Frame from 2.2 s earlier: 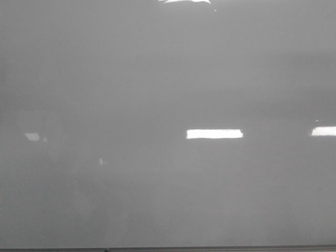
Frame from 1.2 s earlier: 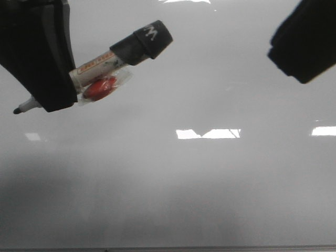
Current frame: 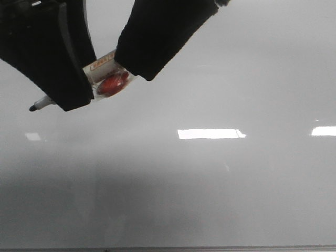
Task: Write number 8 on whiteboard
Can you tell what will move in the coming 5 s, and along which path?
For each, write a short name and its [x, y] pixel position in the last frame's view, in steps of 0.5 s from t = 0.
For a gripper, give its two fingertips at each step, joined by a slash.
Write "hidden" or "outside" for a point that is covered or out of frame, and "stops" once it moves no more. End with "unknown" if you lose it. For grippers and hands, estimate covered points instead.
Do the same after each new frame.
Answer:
black-capped whiteboard marker with taped red piece: [109, 65] [182, 64] [183, 45] [179, 56] [176, 68] [158, 89] [149, 100] [187, 58] [161, 25] [110, 25] [66, 28]
robot's left gripper: [111, 66]/[107, 86] [60, 44]/[61, 46] outside outside outside outside outside outside outside outside [72, 10]/[60, 27]
robot's right gripper: [117, 65]/[124, 61] [197, 61]/[203, 60] [197, 43]/[206, 45] [174, 44]/[182, 46] [169, 69]/[177, 70] [190, 120]/[199, 119] [150, 103]/[159, 102] [194, 57]/[203, 58] [157, 36]/[166, 37] [171, 22]/[172, 18] [73, 26]/[77, 19]

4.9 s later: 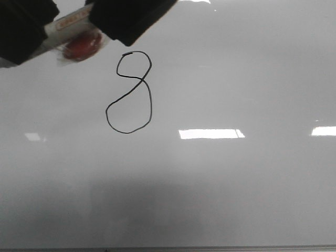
black-capped whiteboard marker with taped red piece: [67, 29] [61, 23] [56, 29] hidden hidden hidden hidden hidden hidden hidden hidden
robot's left gripper: [67, 4]/[54, 21] [68, 15]/[64, 20] [65, 20]/[61, 25] [26, 39]/[32, 39] outside outside outside outside/[3, 82] outside outside outside
robot's right gripper: [92, 27]/[96, 20] [68, 25]/[73, 17] [55, 8]/outside outside outside outside stops

